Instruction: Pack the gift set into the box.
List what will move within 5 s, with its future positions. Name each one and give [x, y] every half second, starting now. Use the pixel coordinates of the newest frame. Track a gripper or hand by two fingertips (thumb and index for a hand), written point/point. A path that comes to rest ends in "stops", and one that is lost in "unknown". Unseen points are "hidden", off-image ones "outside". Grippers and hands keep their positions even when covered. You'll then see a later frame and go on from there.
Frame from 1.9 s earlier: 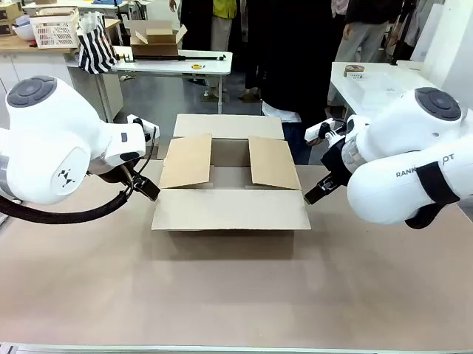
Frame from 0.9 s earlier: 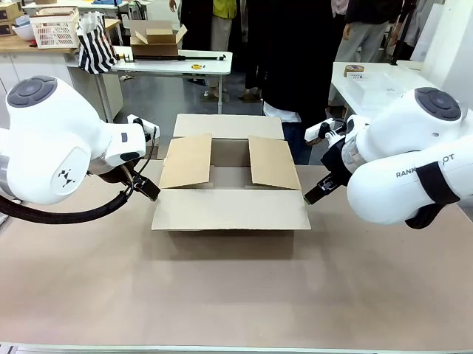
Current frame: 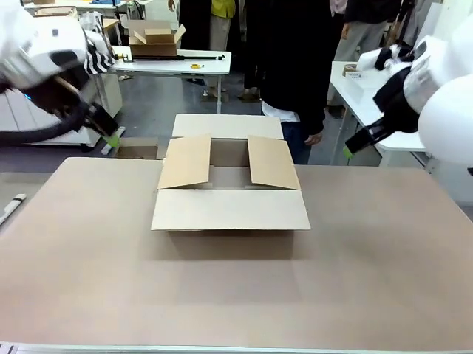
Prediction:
brown cardboard box: [230, 178] [230, 178] [230, 178] [230, 178] [230, 178] [230, 178] [230, 178] [228, 178] [223, 177] [219, 178] [219, 178]
small white product box: hidden [400, 117] [400, 117] [400, 117] [402, 95] [398, 66] [381, 79] [370, 87] hidden hidden hidden
yellow and black marker: hidden [395, 111] [395, 111] [395, 111] hidden [395, 111] [395, 111] [395, 111] [395, 111] [395, 111] [407, 87]
hand on the left: [307, 140]/[306, 145] [310, 140]/[308, 145] [364, 116]/[368, 117] [396, 110]/[405, 109] [398, 95]/[406, 99] [397, 60]/[401, 70] [383, 76]/[389, 77] [374, 86]/[381, 82] [382, 98]/[389, 97] [389, 111]/[395, 113] [406, 88]/[412, 86]
robot's left gripper: [115, 142]/[83, 128] [125, 141]/[103, 141] [88, 119]/[86, 154] [90, 116]/[87, 151] [106, 110]/[93, 141] [216, 121]/[179, 126] [232, 124]/[195, 129] [249, 153]/[215, 154] [233, 162]/[201, 158] [227, 161]/[196, 153] [219, 152]/[187, 143]
robot's right gripper: [381, 137]/[350, 151] [371, 171]/[353, 164] [415, 166]/[422, 130] [407, 170]/[408, 137] [412, 170]/[414, 137] stops

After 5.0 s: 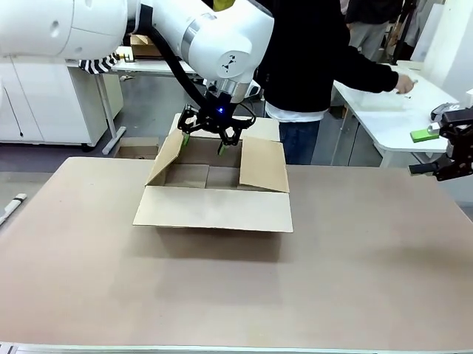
yellow and black marker: [407, 87] [387, 91] hidden hidden hidden [384, 98] [384, 98] [384, 98] [384, 98] hidden hidden
gray cap with white lettering: [447, 114] [447, 114] [447, 114] [447, 114] [421, 87] [388, 57] [377, 67] [372, 83] [372, 89] stops
hand on the left: [406, 88]/[412, 86] [387, 88]/[394, 88] [406, 103]/[417, 99] [425, 117]/[441, 109] [407, 81]/[419, 82] [379, 39]/[387, 49] [384, 66]/[390, 74] [386, 78]/[389, 85] [385, 83]/[391, 87] outside [414, 68]/[414, 76]
hand on the right: outside outside outside outside outside [370, 40]/[378, 39] [366, 56]/[372, 55] [367, 63]/[372, 64] outside outside outside
robot's left gripper: [219, 152]/[187, 143] [234, 146]/[203, 134] [221, 150]/[191, 138] [208, 167]/[179, 155] [194, 156]/[165, 142] [179, 141]/[148, 127] [158, 134]/[123, 122] [136, 134]/[100, 131] [128, 155]/[98, 162] [133, 152]/[102, 156] [132, 152]/[101, 157]
robot's right gripper: [412, 171]/[413, 137] [412, 171]/[413, 137] [412, 171]/[413, 137] [412, 171]/[413, 138] [412, 171]/[413, 138] [412, 171]/[413, 138] [412, 171]/[413, 138] [412, 171]/[413, 138] [412, 171]/[413, 138] [377, 150]/[372, 119] [273, 119]/[242, 108]

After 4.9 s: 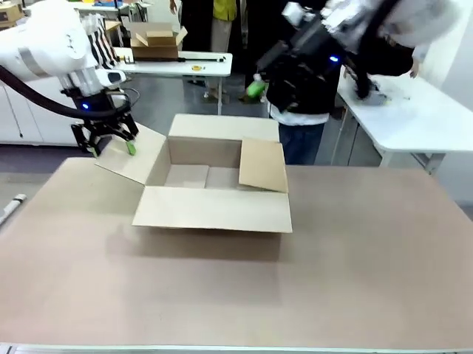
brown cardboard box: [214, 176] [214, 176] [214, 176] [214, 176] [214, 176] [215, 176] [215, 176] [215, 176] [243, 160] [271, 143] [294, 130]
hand on the left: [414, 68]/[414, 76] outside outside outside outside outside [285, 136]/[284, 141] [290, 138]/[291, 145] outside outside outside
robot's right gripper: [279, 111]/[251, 95] [258, 149]/[226, 155] [257, 148]/[225, 153] [262, 153]/[229, 164] [257, 159]/[227, 170] [280, 149]/[251, 162] [311, 126]/[278, 141] [308, 130]/[275, 144] [322, 152]/[288, 154] [332, 182]/[302, 171] [332, 181]/[302, 170]

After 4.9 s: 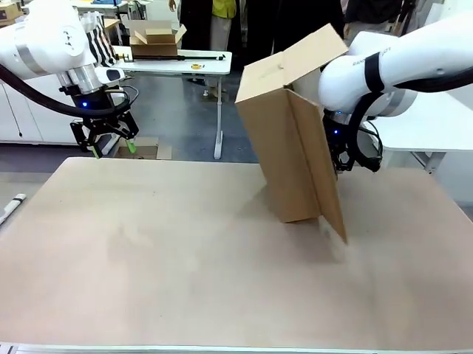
brown cardboard box: [293, 130] [298, 130] [273, 140] [228, 162] [224, 172] stops
white plastic basket: hidden hidden hidden [377, 90] [375, 90] [371, 90] [367, 90] [339, 96] [301, 105] [275, 105] [262, 97]
small white product box: hidden hidden hidden hidden hidden hidden hidden hidden hidden [297, 108] [288, 101]
gray cap with white lettering: hidden hidden hidden [373, 92] [373, 92] hidden hidden hidden [294, 103] [264, 102] [252, 94]
hand on the left: outside outside outside outside outside outside outside outside [276, 102]/[270, 111] [239, 93]/[234, 101] [227, 76]/[221, 84]
robot's left gripper: [132, 152]/[101, 156] [132, 152]/[101, 156] [132, 152]/[101, 156] [132, 152]/[101, 156] [132, 152]/[101, 156] [132, 152]/[101, 156] [148, 131]/[117, 134] [213, 91]/[180, 89] [216, 136]/[186, 125] [202, 142]/[174, 126] [180, 133]/[152, 118]
robot's right gripper: [332, 180]/[301, 168] [332, 182]/[302, 171] [330, 161]/[299, 150] [336, 150]/[304, 140] [336, 156]/[305, 145] [334, 157]/[303, 146] stops

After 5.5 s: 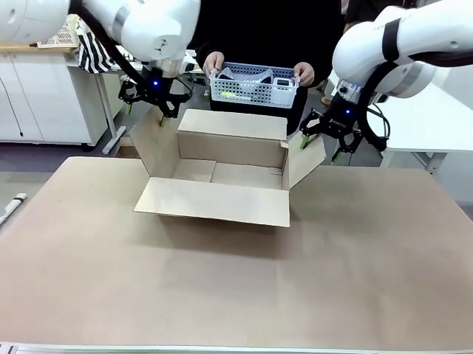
white plastic basket: [253, 86] [238, 85] [235, 87] [234, 92] [227, 116] [224, 146] [223, 173] stops
small white product box: [282, 90] [267, 89] [265, 90] [266, 96] [264, 121] [261, 152] [258, 179] stops
yellow and black marker: [235, 96] [220, 97] [217, 99] [215, 105] [205, 129] hidden hidden hidden hidden hidden hidden
gray cap with white lettering: [246, 83] [229, 81] [226, 82] [225, 87] [218, 111] [214, 142] [212, 171] stops
hand on the left: [219, 68]/[209, 76] [199, 70]/[191, 80] [196, 72]/[186, 80] [194, 76]/[185, 83] [184, 97]/[174, 99] [181, 129]/[170, 129] [182, 149]/[172, 152] [184, 107]/[178, 112] outside outside outside
hand on the right: [296, 75]/[302, 83] [280, 74]/[286, 81] [277, 74]/[283, 81] [280, 79]/[285, 86] [280, 100]/[287, 106] [277, 133]/[284, 137] [272, 164]/[279, 169] outside outside outside outside
robot's left gripper: [161, 125]/[130, 113] [146, 122]/[115, 120] [136, 133]/[110, 142] [135, 132]/[112, 144] [136, 132]/[112, 144] [136, 132]/[112, 144] [136, 132]/[112, 144] [136, 132]/[112, 144] [136, 132]/[112, 144] [136, 132]/[112, 144] [130, 115]/[110, 131]
robot's right gripper: [332, 160]/[303, 147] [332, 160]/[303, 147] [332, 160]/[303, 147] [332, 160]/[303, 147] [332, 160]/[303, 147] [332, 160]/[303, 147] [332, 160]/[303, 147] [332, 160]/[303, 147] [332, 160]/[303, 147] [332, 160]/[303, 147] [332, 145]/[304, 128]

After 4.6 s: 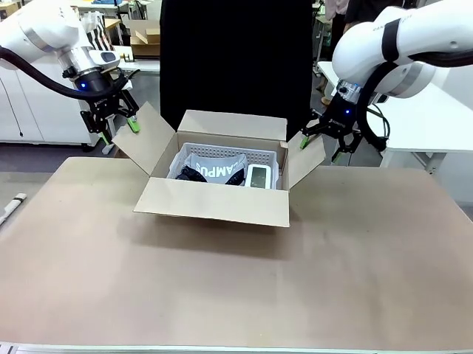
brown cardboard box: [220, 170] [220, 171] [221, 171] [221, 172] [221, 172] [220, 178] [221, 177] [221, 176] [232, 180] [248, 184] [245, 187]
hand on the left: outside outside outside [170, 138]/[164, 150] [175, 138]/[168, 145] [183, 133]/[169, 143] [168, 141]/[168, 149] [172, 154]/[171, 167] [206, 155]/[184, 173] [219, 140]/[200, 150] [217, 135]/[211, 147]
hand on the right: outside outside outside [310, 159]/[313, 165] [284, 148]/[289, 154] [273, 141]/[286, 154] [272, 138]/[285, 148] [252, 137]/[261, 145] [242, 147]/[245, 157] [266, 152]/[270, 165] [259, 134]/[259, 148]
robot's left gripper: [136, 132]/[112, 144] [117, 94]/[102, 114] [44, 68]/[67, 103] [43, 48]/[63, 84] [42, 53]/[62, 88] stops
robot's right gripper: [332, 160]/[303, 147] [342, 126]/[315, 106] [432, 112]/[433, 67] [430, 88]/[429, 41] [432, 92]/[430, 45] stops

